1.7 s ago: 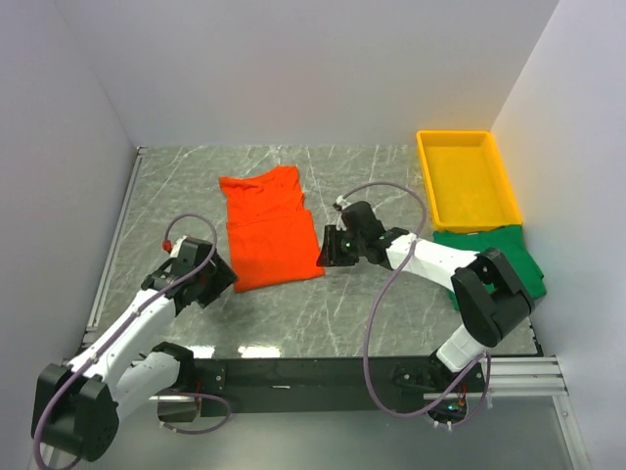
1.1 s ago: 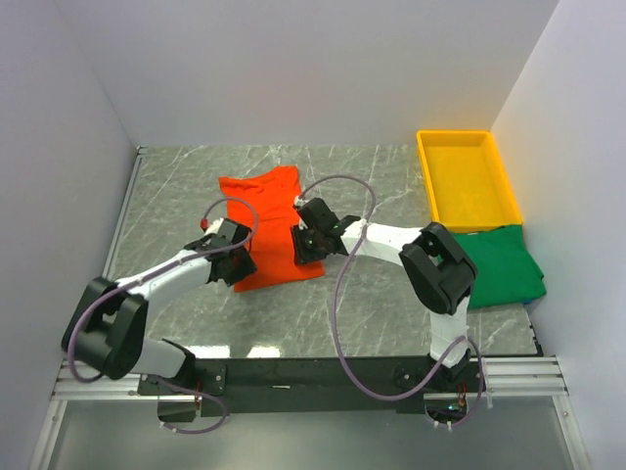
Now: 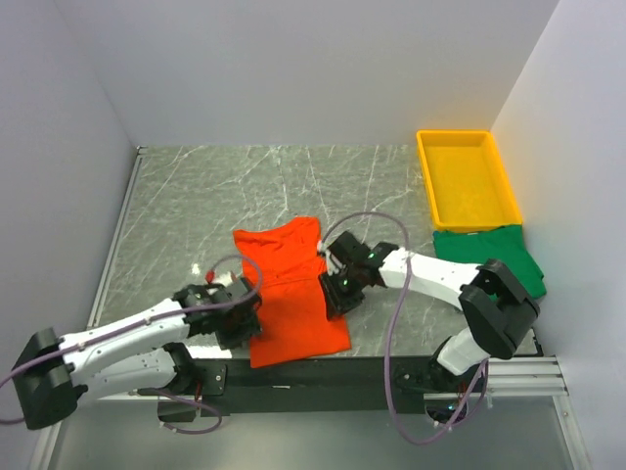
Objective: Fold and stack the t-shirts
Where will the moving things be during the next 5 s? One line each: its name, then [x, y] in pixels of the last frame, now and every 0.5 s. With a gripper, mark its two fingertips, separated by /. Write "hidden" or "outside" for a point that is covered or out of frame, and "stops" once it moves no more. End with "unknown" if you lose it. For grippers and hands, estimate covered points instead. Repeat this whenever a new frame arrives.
robot's left gripper: [241, 343]/[260, 334] [234, 259]/[238, 256] [243, 255]/[244, 254] [243, 254]/[243, 253] [242, 254]/[242, 253] [236, 247]/[237, 246] [249, 235]/[250, 234] [250, 229]/[251, 228] [229, 220]/[246, 205] [228, 288]/[248, 275] [231, 317]/[252, 305]
robot's right gripper: [328, 317]/[335, 315] [295, 235]/[298, 235] [257, 238]/[259, 238] [247, 238]/[249, 238] [256, 232]/[258, 232] [272, 213]/[274, 215] [303, 220]/[305, 221] [314, 224]/[316, 225] [323, 211]/[328, 213] [313, 298]/[323, 295] [318, 317]/[328, 314]

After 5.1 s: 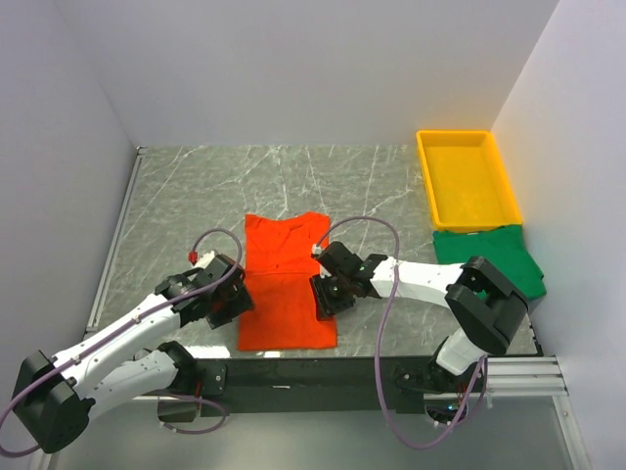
orange t-shirt: [288, 284] [299, 285] [299, 285] [299, 285] [299, 285] [299, 285] [299, 285] [299, 285] [299, 285] [301, 290] [296, 267]
robot's left gripper: [231, 318]/[253, 306] [238, 341]/[261, 331] [242, 356]/[265, 348] [246, 356]/[267, 349] [245, 356]/[266, 349] [245, 356]/[266, 350] [248, 357]/[267, 351] [255, 358]/[271, 355] [273, 358]/[273, 358] [273, 347]/[273, 347] [254, 283]/[254, 283]
robot's right gripper: [319, 317]/[329, 313] [338, 311]/[350, 308] [359, 329]/[372, 327] [355, 337]/[368, 335] [352, 336]/[365, 335] [351, 338]/[359, 337] [353, 338]/[353, 338] [353, 338]/[353, 338] [353, 338]/[353, 338] [363, 332]/[363, 332] [341, 260]/[341, 260]

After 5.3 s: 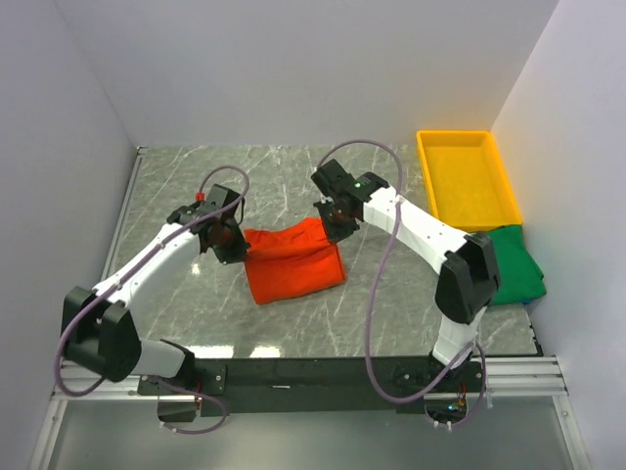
orange t-shirt: [293, 260] [294, 253] [292, 246] [292, 245] [292, 244] [291, 241] [291, 238] [291, 237] [291, 239] [299, 240] [300, 240]
robot's left gripper: [246, 259]/[246, 259] [252, 235]/[252, 235] [247, 231]/[247, 231] [243, 228]/[248, 225] [235, 219]/[251, 207] [253, 219]/[263, 211] [243, 212]/[255, 201] [262, 199]/[275, 190] [264, 267]/[265, 266] [248, 265]/[250, 263] [290, 243]/[292, 241]
robot's right gripper: [333, 241]/[333, 241] [332, 219]/[332, 219] [325, 213]/[325, 213] [325, 212]/[328, 211] [309, 205]/[316, 204] [304, 210]/[308, 212] [320, 197]/[323, 201] [301, 203]/[303, 206] [291, 257]/[291, 258] [312, 250]/[313, 251] [320, 237]/[320, 238]

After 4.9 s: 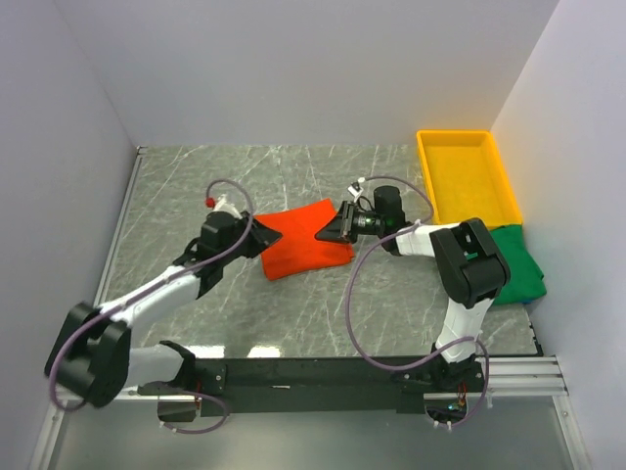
orange t-shirt: [300, 240] [300, 240] [300, 240] [300, 240] [300, 240] [296, 244] [284, 255] stops
robot's left gripper: [277, 237]/[281, 235] [285, 262]/[286, 261] [261, 258]/[265, 256] [248, 263]/[253, 258] [246, 278]/[262, 266] [264, 275]/[265, 275] [229, 296]/[246, 286] [269, 279]/[290, 277] [321, 272]/[337, 278] [319, 275]/[332, 281] [322, 279]/[322, 279]
robot's right gripper: [316, 236]/[316, 236] [332, 252]/[332, 252] [317, 243]/[317, 243] [285, 257]/[285, 257] [291, 241]/[292, 242] [338, 248]/[345, 250] [353, 262]/[364, 263] [372, 260]/[391, 264] [383, 266]/[403, 272] [383, 269]/[402, 275] [367, 265]/[388, 273]

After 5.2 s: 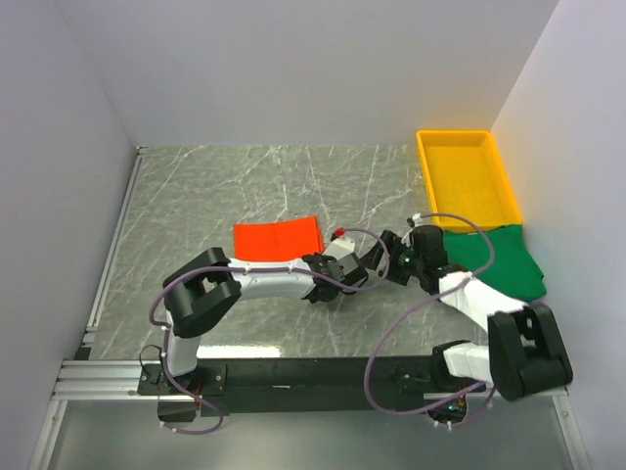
orange t-shirt: [281, 255] [281, 257] [282, 260] [295, 266] [327, 269] [373, 268] [422, 261] [450, 263] [466, 259] [480, 261] [488, 263]
robot's left gripper: [316, 280]/[316, 280] [315, 281]/[315, 281] [320, 281]/[320, 281] [305, 279]/[334, 286] [238, 234]/[270, 230] [184, 240]/[217, 229] [178, 233]/[211, 220] [179, 233]/[212, 221] [181, 233]/[213, 221] stops
robot's right gripper: [359, 261]/[378, 272] [315, 256]/[328, 266] [295, 262]/[305, 269] [313, 271]/[313, 271] [351, 269]/[352, 269] [402, 262]/[402, 262] [445, 254]/[446, 253] [473, 254]/[473, 254] [501, 254]/[501, 254] [512, 258]/[512, 258] [511, 260]/[523, 261]

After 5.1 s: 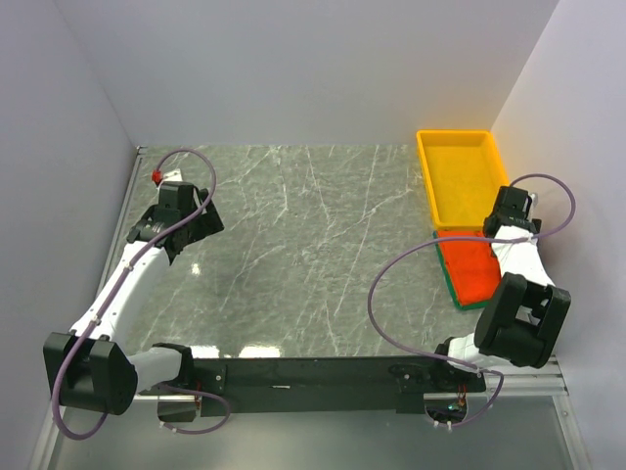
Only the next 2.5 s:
robot's left gripper: [185, 235]/[216, 223] [185, 235]/[217, 223] [181, 233]/[213, 219] [152, 242]/[184, 223] [145, 257]/[174, 238] [148, 262]/[174, 243]
robot's right gripper: [513, 259]/[533, 261] [535, 251]/[558, 258] [528, 209]/[551, 227] [487, 243]/[520, 258] [455, 256]/[487, 266] [451, 257]/[484, 265]

